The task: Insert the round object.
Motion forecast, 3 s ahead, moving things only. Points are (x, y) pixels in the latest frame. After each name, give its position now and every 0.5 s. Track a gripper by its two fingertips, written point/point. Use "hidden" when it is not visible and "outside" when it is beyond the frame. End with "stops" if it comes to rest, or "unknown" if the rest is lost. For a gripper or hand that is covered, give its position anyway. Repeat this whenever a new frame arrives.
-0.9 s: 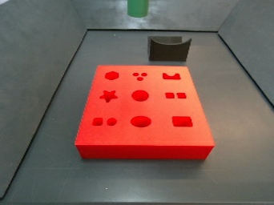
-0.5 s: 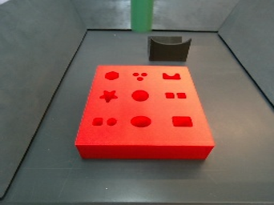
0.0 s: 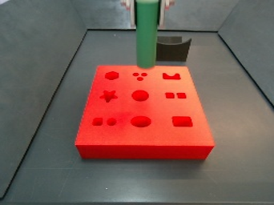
green cylinder: (147, 32) (155, 44) (154, 58) (145, 69) (141, 76) (139, 84) (138, 93)
gripper: (159, 21)/(134, 22) (167, 38)/(144, 39) (165, 50)/(143, 50) (155, 65)/(135, 64) (151, 70)/(131, 69) (149, 79)/(130, 78) (146, 91)/(129, 90)

